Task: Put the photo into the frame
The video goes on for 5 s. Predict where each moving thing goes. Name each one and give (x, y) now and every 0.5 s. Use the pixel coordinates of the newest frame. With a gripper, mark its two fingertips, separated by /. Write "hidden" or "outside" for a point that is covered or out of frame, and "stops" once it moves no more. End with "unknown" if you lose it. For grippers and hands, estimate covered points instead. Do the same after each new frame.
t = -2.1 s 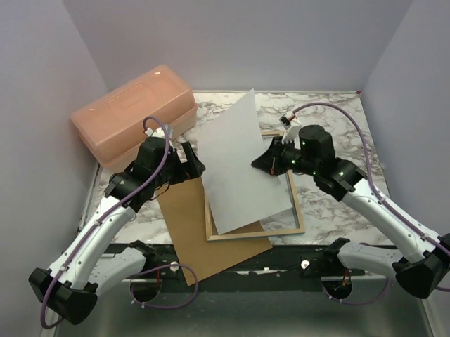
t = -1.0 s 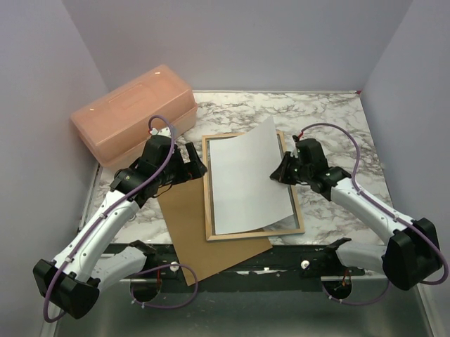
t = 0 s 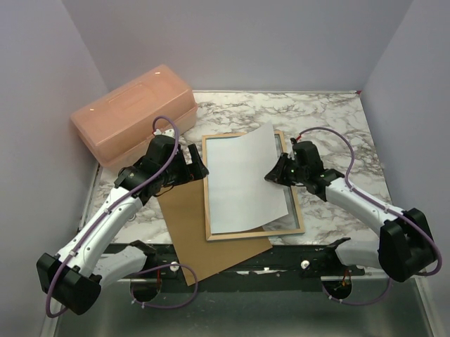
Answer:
white photo sheet: (245, 181) (247, 182) (249, 183) (250, 184) (250, 184) (250, 184) (255, 183) (272, 177) (289, 171) (299, 167) (299, 167)
wooden picture frame: (250, 184) (250, 184) (250, 184) (250, 184) (250, 184) (250, 184) (255, 183) (272, 177) (289, 171) (299, 167) (299, 167)
robot's left gripper: (183, 177)/(207, 171) (182, 175)/(205, 169) (182, 168)/(204, 163) (184, 164)/(205, 161) (182, 165)/(201, 163) (180, 163)/(198, 161) (180, 164)/(199, 163) (184, 165)/(204, 162) (191, 170)/(212, 165) (192, 173)/(213, 167) (185, 194)/(207, 185)
robot's right gripper: (266, 177)/(269, 177) (262, 175)/(280, 178) (268, 169)/(290, 172) (260, 163)/(282, 165) (205, 194)/(220, 190) (194, 199)/(194, 199) (208, 201)/(208, 201) (233, 195)/(233, 195) (250, 190)/(251, 190) (260, 184)/(260, 184) (243, 185)/(258, 183)

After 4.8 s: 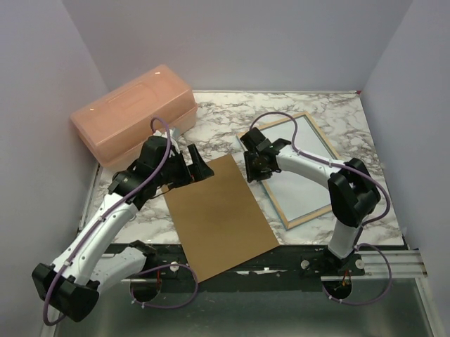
brown backing board: (217, 216) (217, 216) (216, 215) (218, 215) (232, 209) (247, 212) (248, 213) (244, 211) (240, 209) (242, 202) (253, 176)
robot's left gripper: (191, 178)/(212, 172) (170, 209)/(191, 196) (165, 213)/(185, 198) (172, 207)/(191, 194) (185, 202)/(205, 192) (201, 195)/(222, 187) (197, 201)/(218, 194) (199, 207)/(218, 201) (198, 206)/(217, 200) (200, 204)/(219, 198) (200, 187)/(220, 181)
robot's right gripper: (249, 180)/(257, 180) (239, 192)/(259, 191) (232, 192)/(250, 192) (235, 194)/(253, 195) (248, 188)/(267, 189) (267, 194)/(288, 197) (271, 193)/(291, 198) (264, 195)/(280, 200) (259, 183)/(266, 187) (263, 181)/(263, 181) (273, 150)/(274, 150)

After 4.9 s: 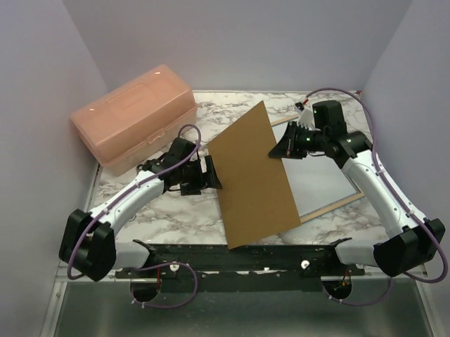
brown backing board: (252, 177) (257, 175) (261, 172) (264, 169) (260, 168) (247, 171) (240, 172) (239, 176) (237, 182) (234, 186) (227, 182)
robot's left gripper: (201, 192)/(221, 186) (198, 177)/(218, 172) (197, 179)/(217, 173) (197, 178)/(217, 172) (197, 177)/(219, 171) (206, 173)/(225, 167) (215, 174)/(230, 168) (215, 174)/(229, 168) (215, 174)/(227, 167) (212, 177)/(216, 174) (205, 175)/(206, 175)
robot's right gripper: (270, 154)/(271, 154) (277, 150)/(278, 150) (269, 144)/(270, 144) (269, 140)/(270, 140) (259, 143)/(262, 142) (234, 148)/(252, 146) (232, 152)/(252, 151) (235, 155)/(254, 154) (236, 156)/(255, 155) (237, 158)/(257, 157) (240, 161)/(259, 161)

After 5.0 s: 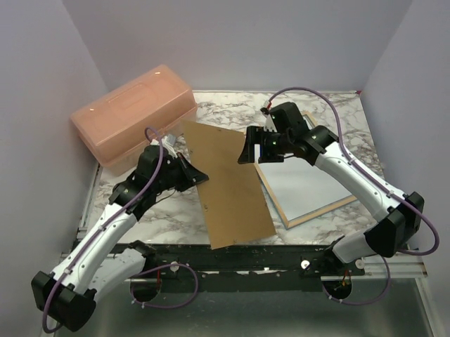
white photo sheet: (299, 167) (299, 167) (299, 167) (299, 167) (299, 167) (299, 167) (299, 167) (299, 167) (299, 167) (289, 174) (269, 188)
wooden picture frame: (299, 167) (299, 167) (299, 167) (299, 167) (299, 167) (299, 167) (299, 167) (299, 167) (299, 167) (289, 174) (269, 188)
brown backing board: (228, 183) (210, 168) (222, 164) (228, 158) (232, 156) (238, 149) (273, 143) (299, 133) (311, 127) (294, 134) (276, 147)
robot's left gripper: (206, 176)/(206, 175) (189, 169)/(190, 168) (194, 166)/(195, 166) (194, 163)/(195, 163) (193, 164)/(194, 164) (191, 166)/(199, 162) (186, 176)/(199, 166) (192, 178)/(205, 169) (207, 181)/(224, 173) (209, 183)/(226, 175) (207, 184)/(225, 177)
robot's right gripper: (240, 160)/(259, 161) (255, 162)/(272, 167) (256, 159)/(263, 162) (263, 154)/(262, 155) (264, 155)/(264, 155) (264, 146)/(264, 146) (285, 140)/(285, 140) (312, 131)/(312, 131) (320, 130)/(321, 131) (301, 133)/(302, 133) (281, 152)/(281, 152)

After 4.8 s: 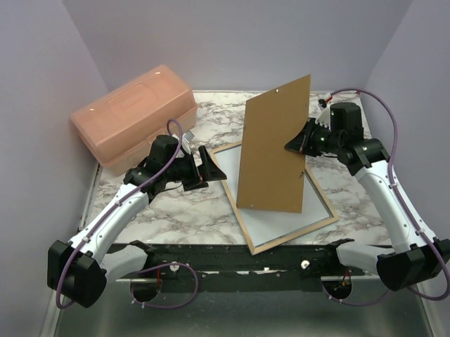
white photo sheet: (271, 187) (267, 190) (263, 192) (262, 193) (262, 194) (260, 196) (258, 197) (258, 197) (256, 197) (249, 197) (247, 197)
wooden picture frame: (271, 187) (267, 190) (263, 192) (262, 193) (262, 194) (260, 196) (258, 198) (258, 198) (256, 197) (249, 198) (247, 198)
brown backing board: (274, 148) (280, 143) (285, 139) (290, 136) (292, 136) (295, 135) (294, 136) (292, 137) (284, 141) (275, 148) (267, 158)
robot's left gripper: (209, 184)/(226, 176) (204, 190)/(223, 182) (207, 201)/(223, 196) (211, 193)/(221, 192) (208, 190)/(217, 189) (211, 180)/(215, 180) (200, 185)/(218, 186) (209, 194)/(218, 193) (211, 189)/(215, 189) (202, 189)/(205, 188) (194, 173)/(212, 171)
robot's right gripper: (286, 146)/(287, 146) (284, 146)/(285, 146) (296, 141)/(297, 141) (301, 138)/(302, 138) (303, 137)/(304, 137) (305, 137)/(305, 137) (305, 138)/(306, 138) (303, 138)/(303, 138) (296, 142)/(297, 142) (288, 146)/(288, 146) (281, 153)/(282, 153)

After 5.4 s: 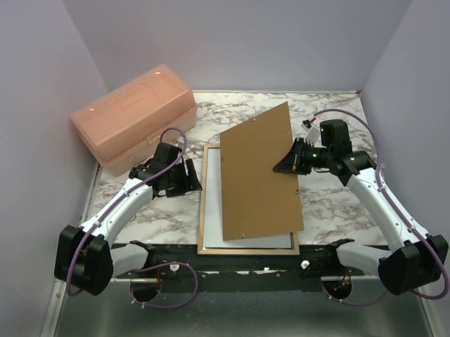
brown backing board: (259, 174) (257, 186) (256, 191) (254, 191) (253, 189) (252, 188) (252, 189) (251, 191) (249, 192) (246, 193) (245, 196)
robot's left gripper: (186, 192)/(201, 188) (191, 201)/(201, 198) (192, 203)/(200, 201) (194, 205)/(200, 203) (199, 205)/(203, 203) (202, 204)/(204, 203) (202, 204)/(204, 204) (202, 205)/(204, 204) (202, 205)/(204, 204) (199, 205)/(202, 205) (198, 206)/(201, 205)
robot's right gripper: (275, 168)/(275, 168) (274, 177)/(274, 177) (274, 180)/(274, 180) (271, 181)/(271, 181) (270, 180)/(270, 180) (270, 178)/(270, 178) (270, 182)/(270, 183) (269, 185)/(270, 185) (268, 187)/(268, 187) (264, 188)/(267, 190) (260, 191)/(268, 195)

